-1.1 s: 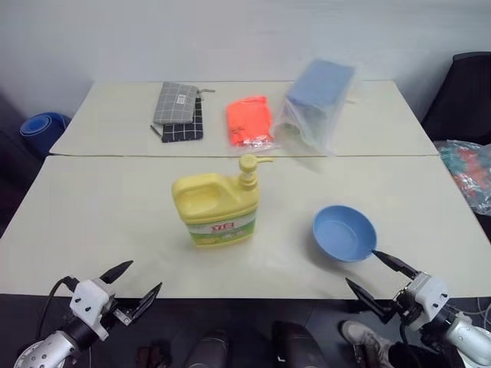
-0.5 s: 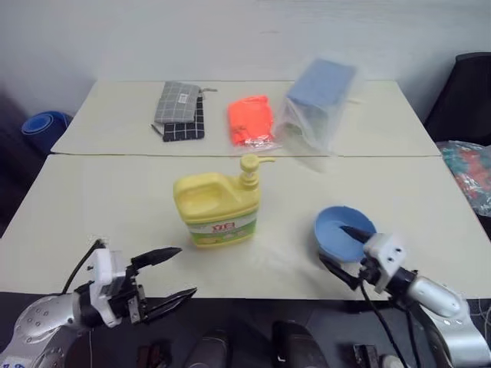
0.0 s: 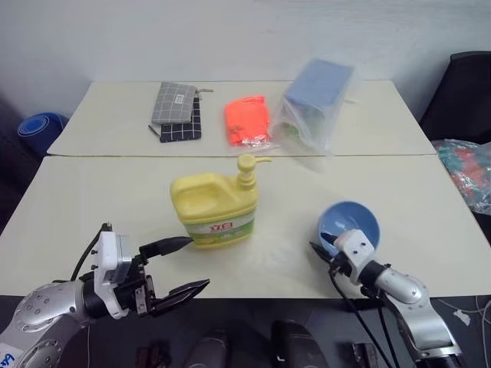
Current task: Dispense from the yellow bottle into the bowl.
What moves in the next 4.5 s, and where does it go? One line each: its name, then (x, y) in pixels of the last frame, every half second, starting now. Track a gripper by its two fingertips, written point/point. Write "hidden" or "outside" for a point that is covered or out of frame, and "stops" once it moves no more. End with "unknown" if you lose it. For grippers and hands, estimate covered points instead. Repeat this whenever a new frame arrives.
blue bowl: (348, 230) (337, 222) (337, 214) (324, 184) (296, 163) (292, 159) (289, 158) (301, 166) (323, 181) (344, 196)
left gripper: (193, 239)/(210, 281) (196, 231)/(214, 270) (195, 212)/(215, 252) (199, 154)/(218, 192) (253, 130)/(255, 134) (262, 143)/(265, 148) (262, 144)/(265, 149) (236, 159)/(241, 166) (192, 183)/(201, 195) (149, 208)/(161, 223)
right gripper: (309, 242)/(320, 233) (310, 238)/(318, 234) (311, 232)/(319, 227) (305, 210)/(312, 203) (290, 195)/(296, 182) (286, 194)/(292, 181) (284, 193)/(290, 180) (294, 199)/(299, 185) (312, 210)/(316, 195) (329, 222)/(333, 205)

